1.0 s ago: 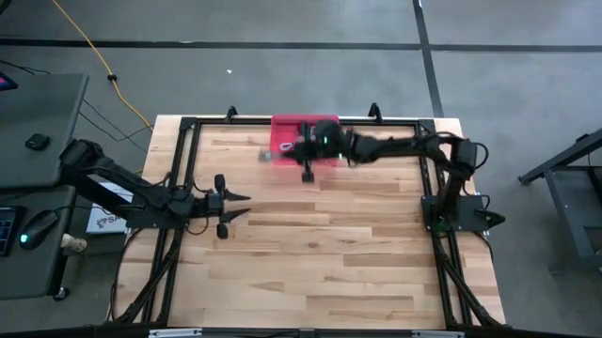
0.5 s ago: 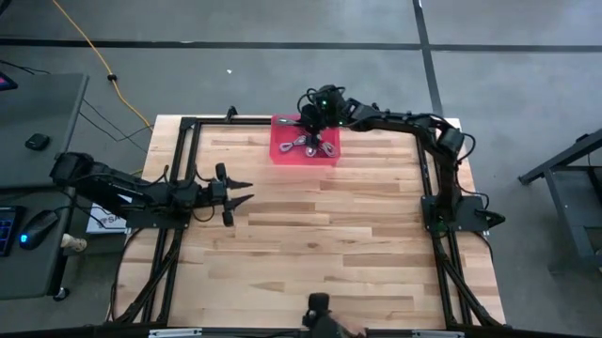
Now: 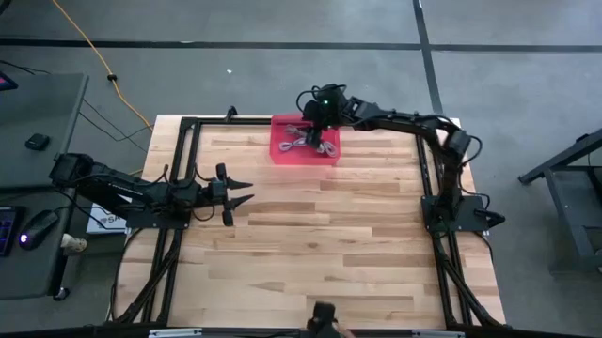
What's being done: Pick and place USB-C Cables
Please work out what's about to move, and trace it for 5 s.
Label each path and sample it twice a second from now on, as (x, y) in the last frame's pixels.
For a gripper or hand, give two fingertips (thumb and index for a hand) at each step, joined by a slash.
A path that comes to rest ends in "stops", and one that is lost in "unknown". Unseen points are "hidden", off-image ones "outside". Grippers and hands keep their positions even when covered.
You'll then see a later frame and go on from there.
human hand: outside outside outside outside outside outside outside outside outside (0, 289)/(8, 273) (1, 259)/(17, 242)
robot's left gripper: (253, 187)/(254, 195) (245, 177)/(246, 186) (238, 176)/(239, 184) (241, 181)/(242, 189) (236, 176)/(237, 185) stops
robot's right gripper: (298, 130)/(301, 121) (306, 156)/(305, 147) (337, 168)/(337, 159) (356, 190)/(356, 182) (366, 192)/(367, 185) stops

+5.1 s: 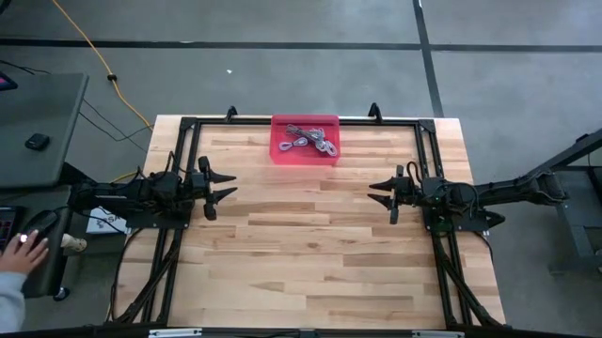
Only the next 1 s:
human hand: (1, 252)/(20, 234) (10, 230)/(31, 218) (12, 235)/(32, 217)

